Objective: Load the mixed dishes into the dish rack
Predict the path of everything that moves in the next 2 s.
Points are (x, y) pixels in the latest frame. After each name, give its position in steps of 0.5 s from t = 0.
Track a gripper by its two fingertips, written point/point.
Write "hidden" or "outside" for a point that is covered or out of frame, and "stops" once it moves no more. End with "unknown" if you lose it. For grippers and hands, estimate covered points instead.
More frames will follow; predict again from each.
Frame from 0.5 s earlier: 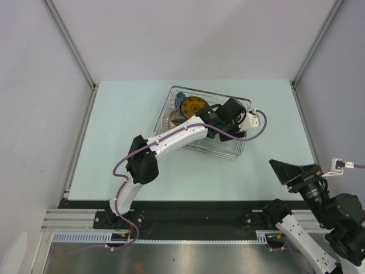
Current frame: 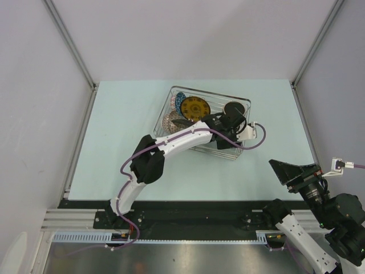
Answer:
robot's left gripper: (223, 129)/(224, 145) (225, 128)/(226, 147) (227, 121)/(229, 141) (229, 105)/(234, 127) (175, 80)/(191, 98)
robot's right gripper: (271, 159)/(277, 164) (271, 159)/(276, 164) (266, 158)/(274, 163) (260, 156)/(269, 161) (236, 143)/(257, 147)

